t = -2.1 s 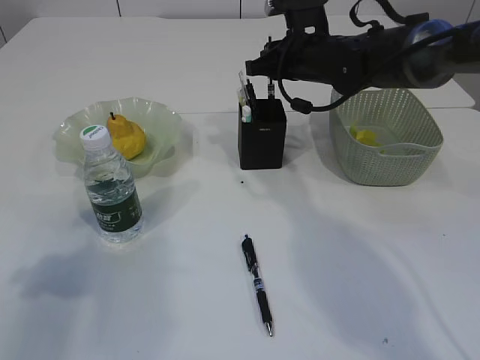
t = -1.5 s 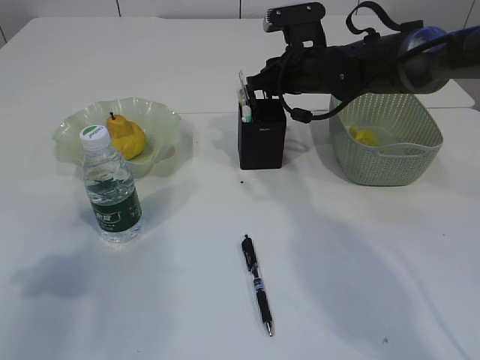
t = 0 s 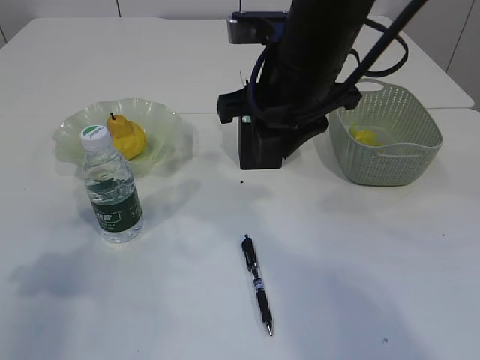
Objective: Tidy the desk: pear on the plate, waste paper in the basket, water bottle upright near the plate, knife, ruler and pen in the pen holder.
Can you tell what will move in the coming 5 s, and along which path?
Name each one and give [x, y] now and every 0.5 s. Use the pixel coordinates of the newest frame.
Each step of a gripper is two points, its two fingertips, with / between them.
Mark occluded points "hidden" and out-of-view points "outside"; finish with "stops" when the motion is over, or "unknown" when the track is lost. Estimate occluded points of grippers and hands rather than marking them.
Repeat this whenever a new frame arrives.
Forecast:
robot's right gripper: [262, 152]/[284, 149] [250, 220]/[272, 216] [234, 250]/[260, 243] [233, 250]/[258, 243] [232, 252]/[257, 246] [232, 255]/[257, 248] [235, 257]/[255, 252] [238, 256]/[252, 252] [239, 255]/[253, 251] [242, 254]/[250, 252] [243, 251]/[248, 250]

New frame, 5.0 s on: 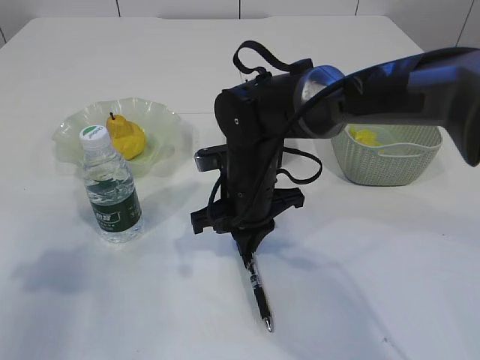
black retractable pen: [256, 282] [258, 278] [260, 259] [263, 223] [270, 179] [283, 128] [289, 90] [289, 54] [273, 63] [263, 70] [266, 73]
robot's right gripper: [244, 250]/[248, 249] [244, 247]/[249, 246] [245, 228]/[249, 227] [247, 189]/[252, 187] [258, 147]/[263, 146] [276, 94]/[281, 93] [283, 55]/[287, 54] [288, 16]/[292, 15] [272, 29]/[276, 29] [262, 37]/[266, 36] [268, 38]/[271, 38]

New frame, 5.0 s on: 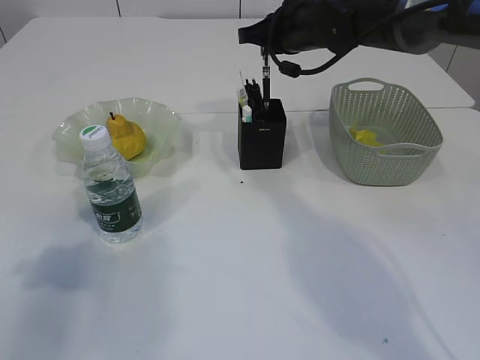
black retractable pen: [266, 73] [269, 95] [271, 113] [269, 122] stops
robot's right gripper: [268, 38]/[271, 38] [268, 64]/[271, 64] [272, 82]/[275, 82] [271, 94]/[280, 94] [271, 74]/[283, 74] [292, 40]/[305, 40] [317, 44]/[331, 42] [395, 66]/[410, 66] [431, 108]/[450, 106] outside outside

